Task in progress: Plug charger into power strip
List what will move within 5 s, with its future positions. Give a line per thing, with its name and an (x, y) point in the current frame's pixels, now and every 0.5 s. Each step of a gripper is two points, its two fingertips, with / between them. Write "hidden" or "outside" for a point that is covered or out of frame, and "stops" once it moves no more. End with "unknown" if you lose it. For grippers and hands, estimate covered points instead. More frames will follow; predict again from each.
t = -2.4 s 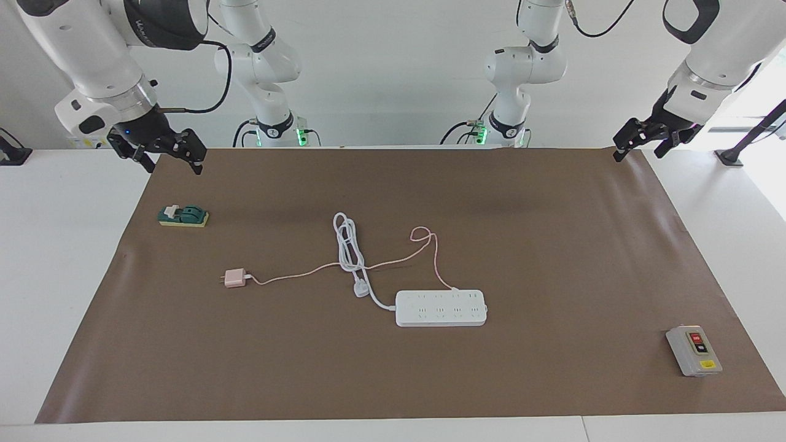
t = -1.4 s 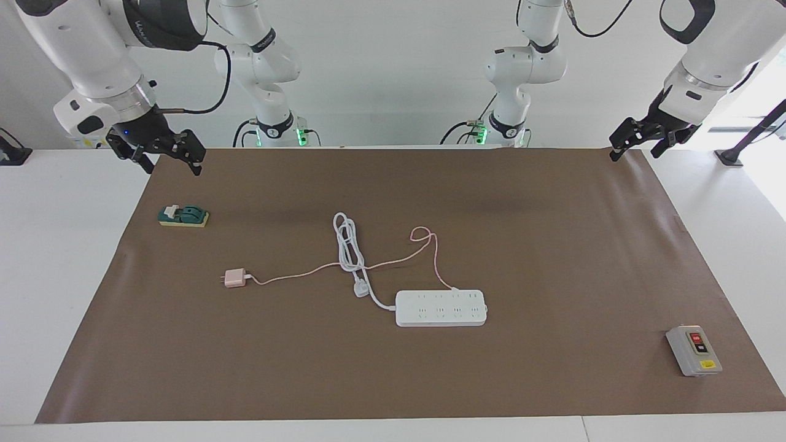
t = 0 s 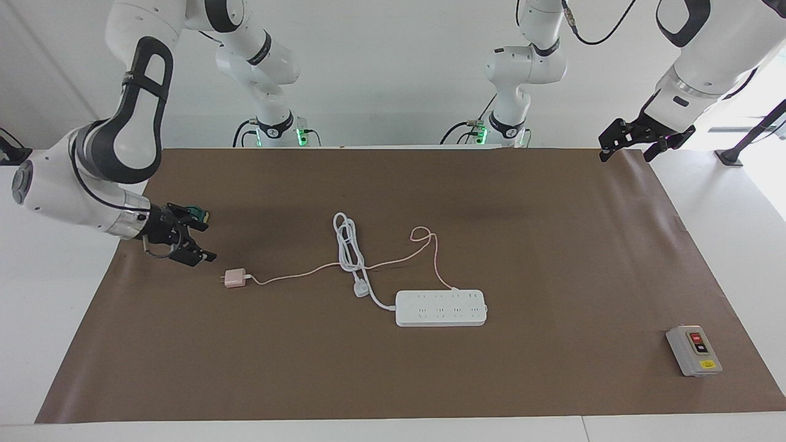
pink charger with cable: (235, 277) (235, 277) (235, 277) (235, 277) (235, 277) (235, 277) (236, 286) (244, 284) (276, 277) (338, 266) (378, 263)
robot's left gripper: (605, 157)/(646, 157) (564, 169)/(603, 175) (528, 192)/(554, 205) (507, 197)/(517, 217) (486, 212)/(483, 235) (459, 219)/(452, 238) (435, 223)/(429, 240) (418, 234)/(417, 251) (414, 234)/(413, 252) stops
robot's right gripper: (206, 230)/(214, 258) (222, 253)/(224, 283) (226, 262)/(226, 292) (229, 269)/(229, 298) (232, 271)/(231, 300) (235, 272)/(235, 300) (239, 281)/(238, 297) (251, 280)/(251, 296) (290, 265)/(292, 282) (342, 262)/(346, 279) (394, 254)/(399, 271)

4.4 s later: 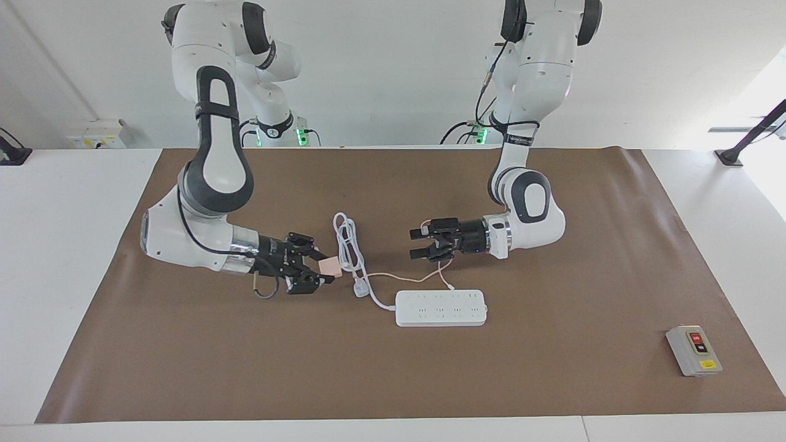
pink charger with cable: (329, 266) (371, 264) (404, 259) (416, 255) (418, 254) (418, 254) (418, 254) (418, 254) (418, 255) (424, 258) (459, 264)
robot's left gripper: (414, 236)/(413, 255) (414, 236)/(412, 255) (414, 236)/(411, 255) (414, 236)/(411, 255) (415, 237)/(412, 256) (422, 239)/(418, 259) (429, 242)/(425, 262) (427, 243)/(423, 260) (421, 248)/(420, 255) (425, 249)/(424, 257) (455, 257)/(456, 265)
robot's right gripper: (330, 262)/(333, 279) (387, 256)/(392, 273) (408, 253)/(411, 271) (416, 249)/(421, 266) (416, 249)/(420, 267) (416, 249)/(420, 267) (416, 249)/(420, 267) (416, 249)/(420, 267) (415, 250)/(420, 267) (409, 245)/(413, 276) (386, 253)/(386, 289)

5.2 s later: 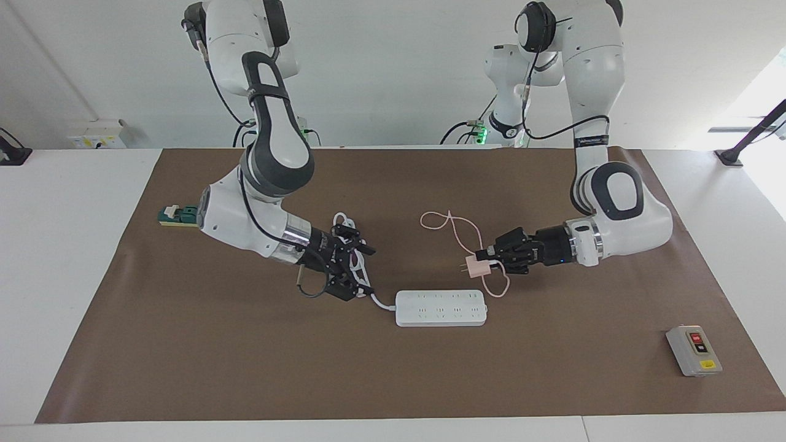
pink charger with cable: (478, 265) (531, 246) (565, 224) (583, 221) (605, 218) (616, 214) (595, 223) (576, 232) (529, 264) (506, 283) (495, 294)
robot's left gripper: (477, 257)/(479, 264) (532, 239)/(536, 245) (560, 216)/(569, 218) (595, 213)/(605, 214) (602, 210)/(613, 210) (611, 207)/(622, 204) (591, 218)/(598, 211) (566, 240)/(569, 229) (525, 271)/(524, 259) (507, 289)/(505, 277) (496, 301)/(493, 289)
robot's right gripper: (373, 254)/(372, 290) (313, 240)/(315, 275) (263, 231)/(280, 256) (217, 227)/(250, 237) (172, 207)/(215, 205) (152, 179)/(198, 174) (147, 179)/(193, 174) (139, 169)/(185, 165) stops

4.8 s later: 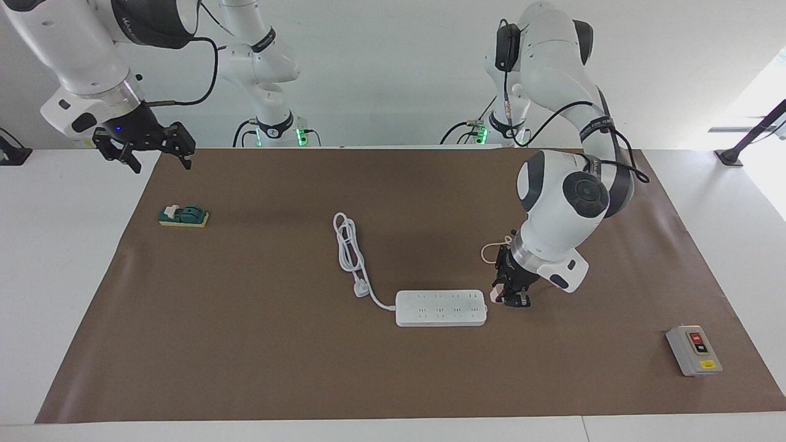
pink charger with cable: (499, 293) (490, 294) (481, 295) (476, 293) stops
robot's left gripper: (502, 298)/(499, 286) (488, 303)/(485, 291) (480, 300)/(477, 289) (476, 299)/(474, 288) stops

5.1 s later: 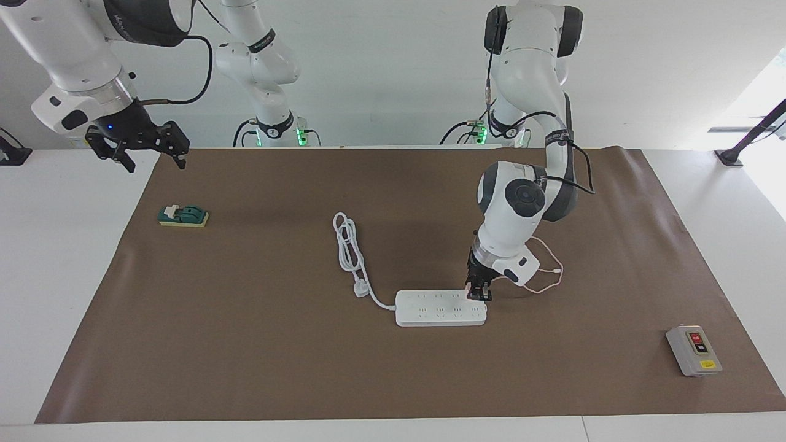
robot's left gripper: (472, 296)/(470, 285) (475, 293)/(473, 277) (528, 280)/(521, 244) (576, 240)/(582, 207) (616, 220)/(635, 195) (629, 205)/(650, 183) (657, 207)/(680, 188) (632, 178)/(665, 169) (601, 175)/(638, 170) (602, 168)/(642, 165) (602, 168)/(642, 164)

